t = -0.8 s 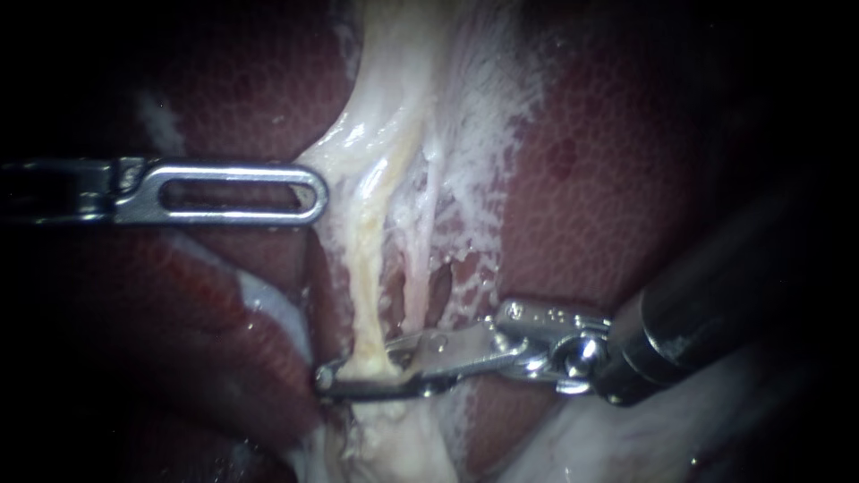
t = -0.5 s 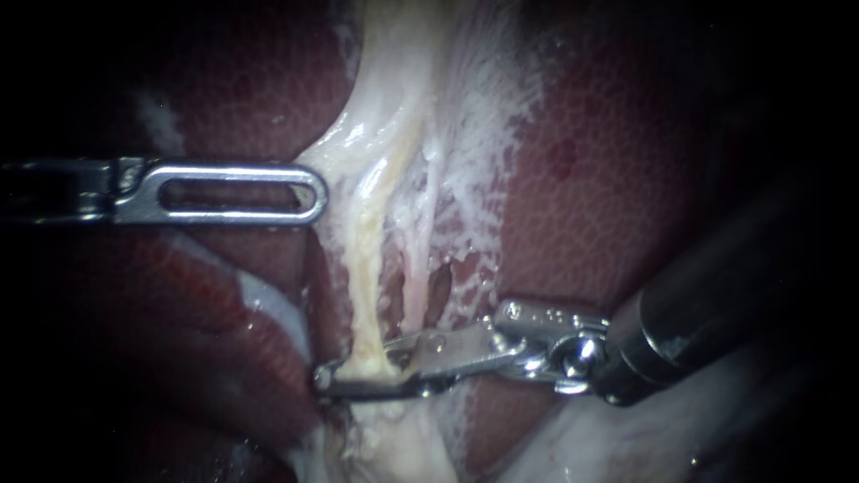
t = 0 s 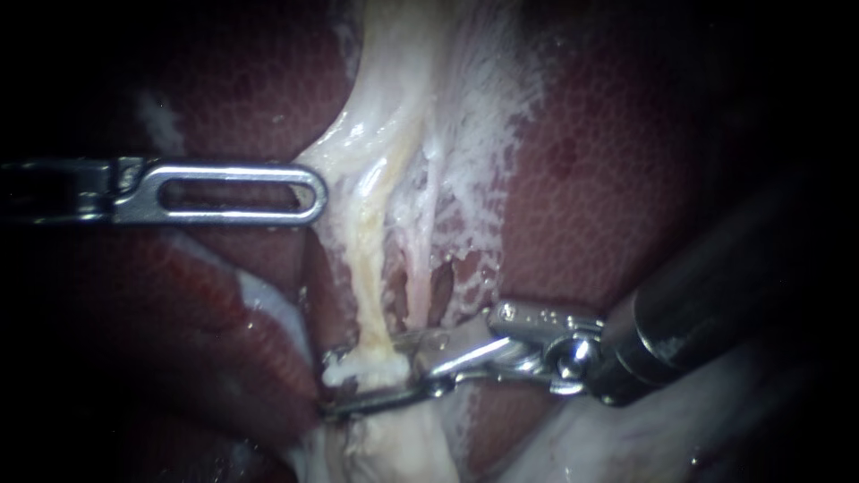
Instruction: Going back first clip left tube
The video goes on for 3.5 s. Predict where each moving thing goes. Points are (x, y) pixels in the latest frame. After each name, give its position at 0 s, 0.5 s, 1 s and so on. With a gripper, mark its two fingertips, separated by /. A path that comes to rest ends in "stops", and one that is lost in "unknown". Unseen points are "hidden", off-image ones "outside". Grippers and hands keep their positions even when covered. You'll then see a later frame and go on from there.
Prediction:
white surgical clip: (365, 366) (369, 364) (372, 363) (372, 364) (372, 365) (374, 365) (385, 368) (390, 369)
pale gallbladder neck with duct: (380, 150) (379, 150) (378, 150) (378, 150) (378, 150) (379, 150) (392, 158) (396, 161)
left gripper: (326, 195)/(318, 197) (325, 194)/(317, 196) (323, 193)/(315, 196) (323, 193)/(315, 196) (323, 193)/(315, 196) (326, 193)/(318, 196) (358, 223)/(348, 225) (369, 233)/(360, 234)
right gripper: (329, 356)/(323, 412) (330, 345)/(332, 417) (344, 333)/(352, 418) (411, 311)/(425, 400) (487, 272)/(506, 367) (522, 244)/(540, 342) (526, 246)/(545, 344) (530, 248)/(548, 345)

